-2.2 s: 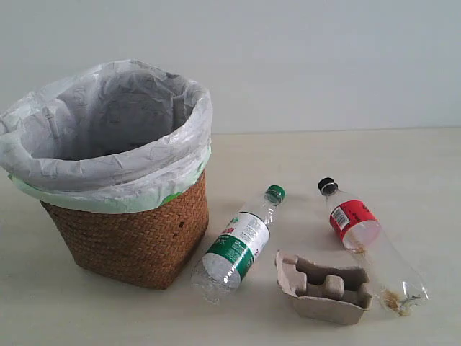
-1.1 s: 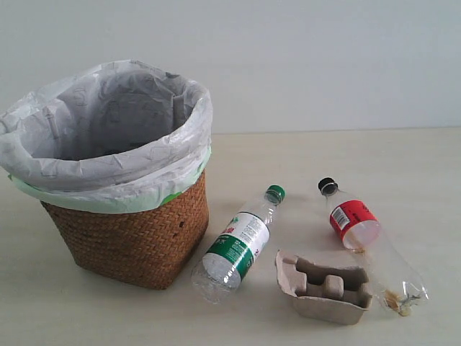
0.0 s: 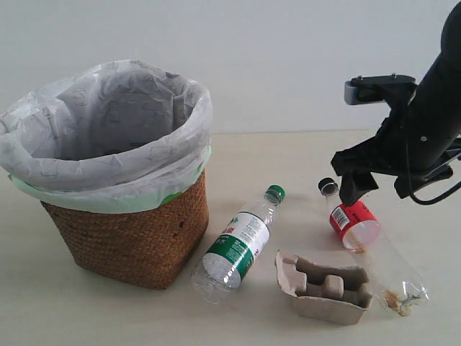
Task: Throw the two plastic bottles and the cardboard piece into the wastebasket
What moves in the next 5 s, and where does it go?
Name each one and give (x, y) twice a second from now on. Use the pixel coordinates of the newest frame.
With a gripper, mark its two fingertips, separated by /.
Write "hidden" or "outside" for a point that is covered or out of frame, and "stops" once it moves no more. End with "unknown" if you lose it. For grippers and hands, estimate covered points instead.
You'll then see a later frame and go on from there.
clear bottle with red label and black cap: (373, 248) (374, 248) (375, 247) (382, 235) (397, 200) hidden hidden (140, 67) (103, 154) stops
robot's right gripper: (345, 200)/(394, 194) (338, 222)/(383, 213) (341, 246)/(380, 235) (351, 245)/(385, 235) (358, 181)/(398, 175) (398, 183)/(442, 181) (341, 106)/(380, 110) outside (267, 28)/(320, 17) (296, 155)/(334, 134) (340, 247)/(367, 212)

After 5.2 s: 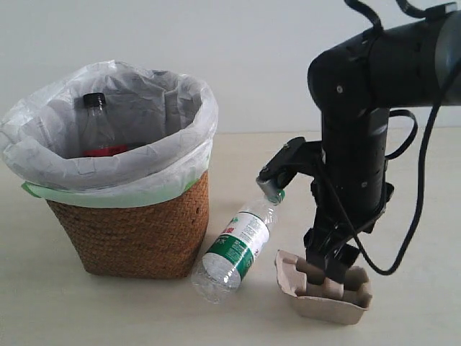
clear bottle with red label and black cap: (105, 156) (105, 156) (105, 156) (105, 156) (105, 156) (105, 156) (105, 156) (109, 155) (115, 155) (120, 154) (120, 154)
brown cardboard tray piece: (323, 289) (323, 289) (323, 289) (325, 265) (328, 234) (386, 212) (444, 190) hidden hidden hidden hidden
robot's right gripper: (335, 276)/(360, 233) (315, 303)/(334, 254) (307, 311)/(325, 261) (313, 331)/(328, 281) (316, 255)/(327, 237) (368, 188)/(390, 182) (446, 198)/outside (299, 96)/(319, 95) (248, 37)/(301, 25) (250, 200)/(294, 217) (231, 205)/(270, 227)

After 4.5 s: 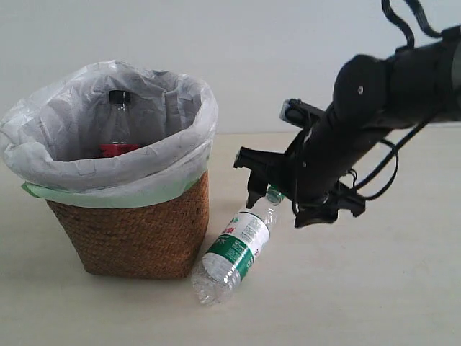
clear bottle with red label and black cap: (120, 154) (120, 154) (120, 154) (120, 154) (120, 154) (120, 154) (120, 154) (146, 148) stops
clear bottle with green label and green cap: (237, 247) (237, 247) (237, 247) (246, 249) (366, 189) (449, 193) (290, 99) (99, 155) stops
robot's right gripper: (250, 200)/(294, 217) (231, 205)/(270, 227) (222, 232)/(261, 253) (228, 249)/(262, 263) (322, 171)/(364, 180) (436, 203)/outside (243, 80)/(281, 98) (263, 69)/(290, 69) (329, 145)/(330, 145) (402, 171)/(402, 171) (425, 151)/(425, 151)

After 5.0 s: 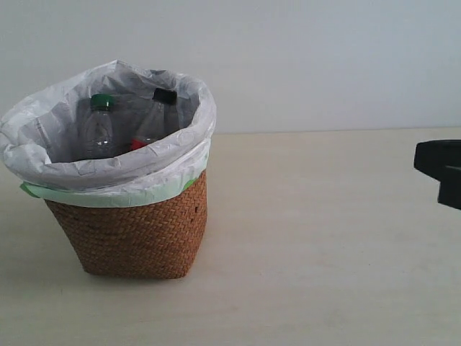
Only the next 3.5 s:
robot's right gripper: (425, 151)/(425, 151) outside outside outside outside stops

